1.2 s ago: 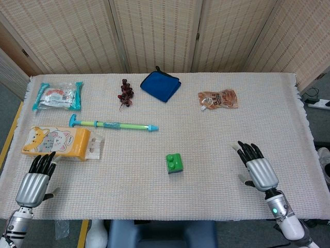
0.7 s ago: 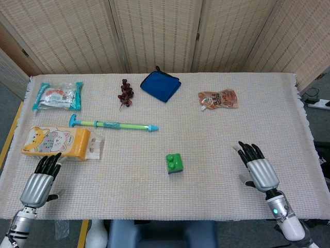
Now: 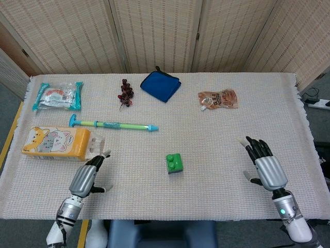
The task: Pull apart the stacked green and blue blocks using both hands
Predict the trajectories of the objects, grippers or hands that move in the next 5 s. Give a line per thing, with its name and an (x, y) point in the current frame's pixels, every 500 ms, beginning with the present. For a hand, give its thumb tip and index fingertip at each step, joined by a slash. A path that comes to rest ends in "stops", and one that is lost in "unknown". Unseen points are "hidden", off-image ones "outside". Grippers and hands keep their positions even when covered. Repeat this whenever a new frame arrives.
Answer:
green toy block: (174, 163) (174, 163) (174, 163) (174, 163) (174, 163) (174, 163) (174, 163) (171, 161) (164, 156) (157, 150) (156, 149)
blue toy block: (175, 165) (175, 165) (175, 165) (175, 165) (175, 165) (175, 165) (174, 164) (172, 163) (166, 158) (160, 152) (159, 152)
left robot hand: (112, 185)/(110, 150) (135, 182)/(132, 149) (155, 178)/(151, 145) (162, 175)/(157, 143) (168, 175)/(163, 142) (174, 174)/(169, 141) (174, 172)/(169, 145) (171, 171)/(168, 151) (164, 167)/(161, 146) (158, 161)/(153, 140) (157, 160)/(153, 139)
right robot hand: (244, 171)/(238, 138) (247, 169)/(243, 136) (250, 167)/(245, 133) (250, 168)/(245, 134) (251, 168)/(246, 133) (252, 167)/(248, 132) (252, 167)/(249, 132) (247, 168)/(243, 133) (228, 168)/(223, 136) (196, 164)/(192, 135) (176, 163)/(168, 134)

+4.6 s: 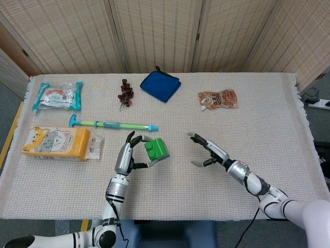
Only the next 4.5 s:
green toy block: (156, 149) (156, 149) (158, 150) (158, 151) (157, 148) (148, 146) (129, 148) (130, 155) (133, 161) (134, 162)
blue toy block: (159, 152) (159, 152) (161, 154) (162, 156) (164, 156) (172, 154) (195, 153) (200, 156) (196, 157) (196, 156)
left robot hand: (157, 160)/(153, 139) (157, 160)/(153, 139) (159, 161)/(154, 141) (159, 162)/(155, 141) (158, 160)/(153, 139) (149, 157)/(144, 137) (130, 158)/(125, 139) (131, 164)/(126, 147) (132, 165)/(125, 139) (116, 167)/(114, 137)
right robot hand: (191, 162)/(187, 133) (172, 163)/(163, 134) (167, 163)/(159, 138) (164, 163)/(158, 141) (165, 163)/(162, 142) (171, 163)/(169, 144) (196, 162)/(190, 145) (201, 166)/(195, 148) (204, 163)/(196, 139) (214, 160)/(203, 131)

